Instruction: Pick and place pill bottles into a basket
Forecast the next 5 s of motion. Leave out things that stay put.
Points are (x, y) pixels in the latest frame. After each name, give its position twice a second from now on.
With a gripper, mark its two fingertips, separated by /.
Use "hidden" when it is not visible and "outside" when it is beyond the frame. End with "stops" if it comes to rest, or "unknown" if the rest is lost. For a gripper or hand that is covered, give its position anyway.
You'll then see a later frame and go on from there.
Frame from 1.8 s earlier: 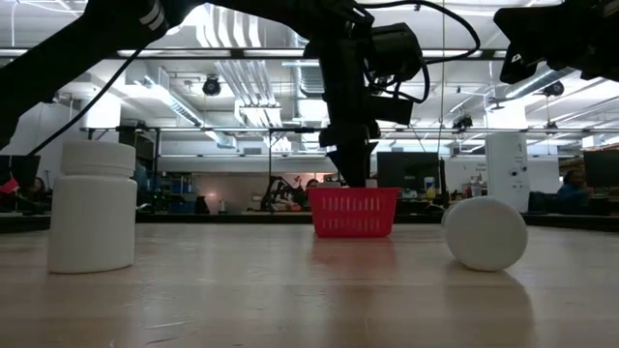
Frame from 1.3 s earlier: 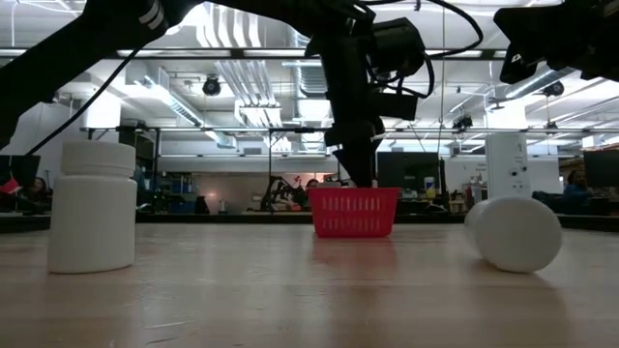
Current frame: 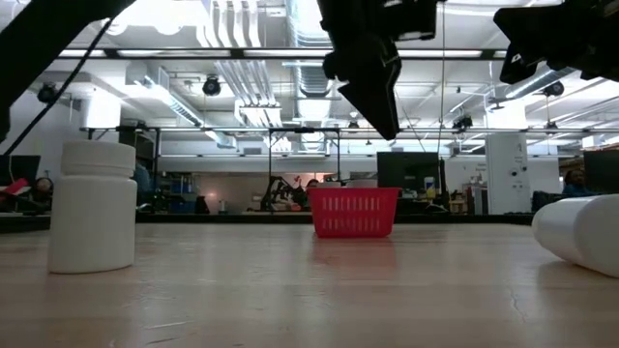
white pill bottle: (93, 207) (93, 207) (93, 207) (93, 207) (93, 207) (93, 207) (81, 208) (84, 208) (80, 207) (124, 193) (200, 170)
white pill bottle: (592, 235) (583, 235) (544, 233) (522, 233) (512, 234) (531, 233) (567, 235) (578, 235) (549, 234) (548, 235) (556, 235)
robot's left gripper: (395, 133)/(390, 139) (367, 157)/(351, 167) (267, 60)/(236, 40) (144, 87)/(90, 53) (129, 115)/(72, 90) (136, 130)/(82, 109) (118, 169)/(62, 157) (126, 183)/(72, 172) (114, 208)/(55, 196) (126, 201)/(88, 189) (245, 157)/(229, 148)

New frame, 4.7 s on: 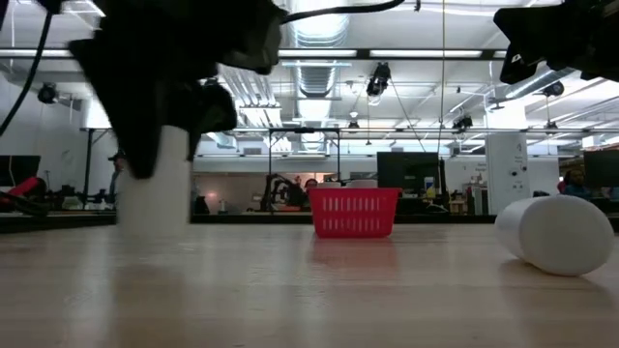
white pill bottle: (154, 184) (231, 160) (309, 137) (323, 150) (333, 160) (334, 171) (331, 181) (331, 184) (335, 184) (335, 200) (335, 204)
white pill bottle: (555, 235) (556, 235) (557, 235) (542, 234) (566, 235) (570, 235) (552, 234) (559, 235) (561, 235) (550, 234) (561, 235)
robot's left gripper: (176, 188)/(150, 176) (251, 165)/(237, 159) (327, 132)/(318, 130) (329, 152)/(321, 153) (339, 160)/(332, 162) (339, 171)/(333, 174) (337, 183)/(329, 188) (337, 183)/(330, 187) (342, 181)/(336, 187) (343, 180)/(334, 187) (345, 168)/(336, 175)

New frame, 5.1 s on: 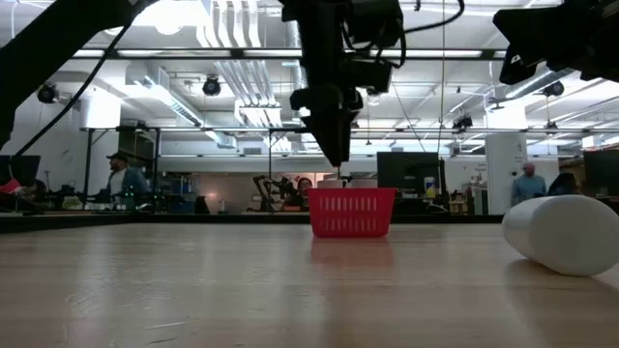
robot's left gripper: (346, 161)/(337, 168) (375, 143)/(364, 150) (357, 110)/(349, 110) (317, 101)/(309, 97) (262, 110)/(256, 109) (236, 84)/(232, 77) (194, 56)/(187, 43) (165, 75)/(163, 72) (153, 73)/(153, 73) (157, 88)/(157, 88) (159, 100)/(159, 100)
robot's right gripper: (494, 18)/(494, 18) (494, 18)/(494, 18) (494, 19)/(494, 19) (494, 19)/(494, 19) (494, 19)/(494, 19) (493, 20)/(493, 20) (493, 21)/(493, 21) (491, 24)/(491, 24) (489, 28)/(489, 28) (489, 29)/(489, 29) (477, 34)/(477, 34)

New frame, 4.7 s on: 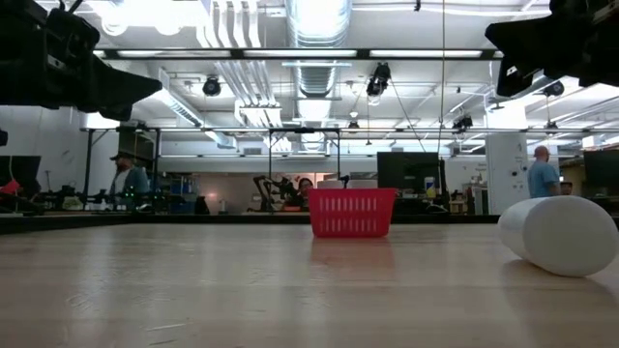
robot's left gripper: (158, 93)/(158, 93) (160, 104)/(160, 104) (161, 112)/(161, 112) (162, 99)/(162, 99) (162, 100)/(161, 100) (151, 119)/(151, 119) (158, 86)/(158, 86) (150, 76)/(150, 76) (152, 97)/(152, 97) stops
robot's right gripper: (486, 32)/(486, 32) (473, 26)/(473, 26) (448, 28)/(448, 28) (442, 32)/(442, 32) (443, 29)/(443, 29) (443, 29)/(443, 29) (443, 29)/(443, 29) (443, 29)/(443, 29) (443, 29)/(443, 29) outside (472, 7)/(472, 7)

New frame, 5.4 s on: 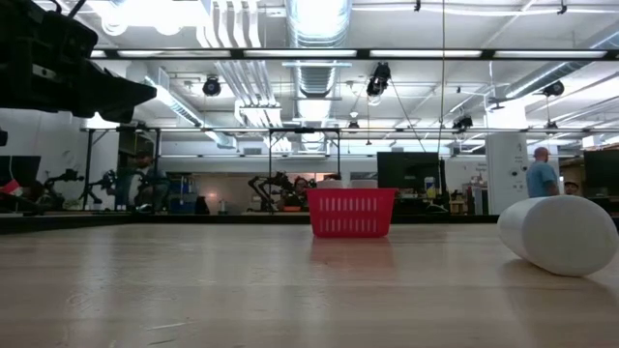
robot's right gripper: outside outside outside outside outside outside outside outside/(617, 88) outside outside outside

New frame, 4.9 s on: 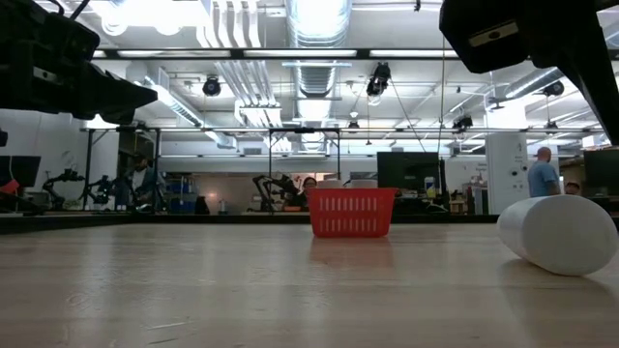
white pill bottle: hidden hidden hidden (586, 70) (480, 73) (386, 91) (349, 115) (332, 127) (327, 156) (325, 174) (323, 180)
robot's right gripper: outside outside outside outside/(591, 84) (489, 25)/(446, 41) (385, 71)/(365, 78) (358, 89)/(342, 93) (338, 109)/(324, 111) (333, 134)/(320, 136) (327, 149)/(314, 149) (325, 152)/(312, 152)

